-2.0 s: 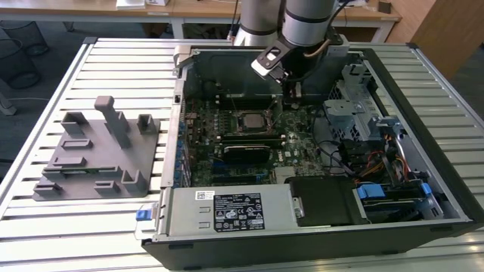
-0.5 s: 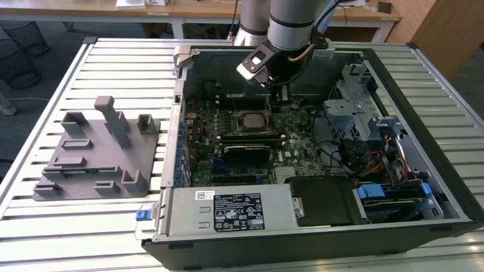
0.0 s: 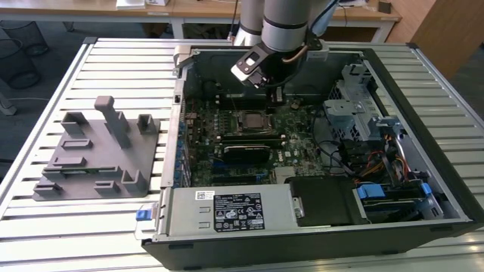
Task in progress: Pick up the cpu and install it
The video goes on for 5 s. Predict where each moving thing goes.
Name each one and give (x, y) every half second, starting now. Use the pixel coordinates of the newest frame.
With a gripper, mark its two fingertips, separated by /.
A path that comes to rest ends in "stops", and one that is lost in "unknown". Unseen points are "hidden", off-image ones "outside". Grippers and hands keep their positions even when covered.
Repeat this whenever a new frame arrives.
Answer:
metal socket lever: (267, 119) (263, 119) (260, 120) (258, 122) (256, 124) stops
gripper: (269, 117)/(268, 116) (261, 118)/(261, 118) (253, 120)/(253, 119) (247, 120)/(247, 120) (245, 121)/(245, 120) stops

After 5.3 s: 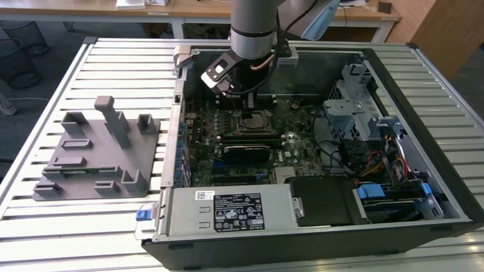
gripper: (245, 121)/(245, 121) (247, 121)/(247, 121) (248, 121)/(248, 121) (248, 121)/(248, 121) (248, 119)/(248, 119) (248, 116)/(248, 116) (249, 110)/(249, 110) stops

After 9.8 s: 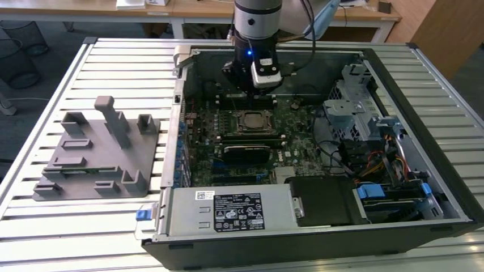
gripper: (250, 109)/(249, 109) (249, 109)/(249, 109) (249, 109)/(249, 109) (248, 109)/(248, 109) (239, 109)/(239, 109) (235, 109)/(235, 109) (231, 109)/(231, 109) (227, 109)/(227, 109) (225, 107)/(225, 107) stops

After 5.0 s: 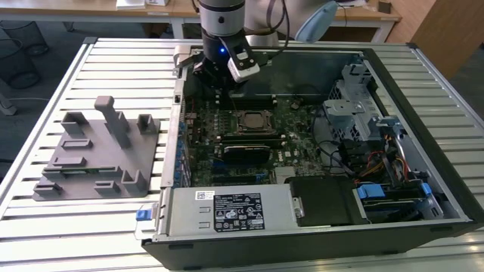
metal socket lever: (234, 104) (234, 104) (236, 103) (244, 104) (250, 105) stops
gripper: (225, 105)/(224, 105) (225, 102)/(224, 102) (230, 102)/(230, 102) (238, 102)/(238, 102) (239, 100)/(239, 100) (240, 101)/(239, 101) (242, 102)/(242, 102) (246, 103)/(246, 103) (247, 105)/(247, 105) stops

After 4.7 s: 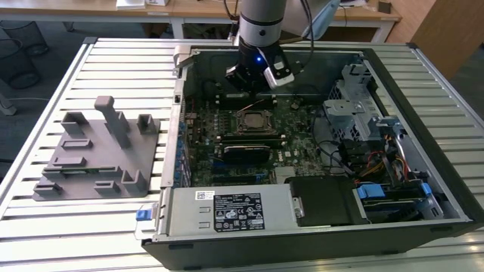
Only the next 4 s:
gripper: (250, 105)/(250, 105) (251, 106)/(251, 106) (253, 106)/(253, 106) (254, 107)/(253, 107) (255, 108)/(255, 108) (256, 109)/(256, 109) stops

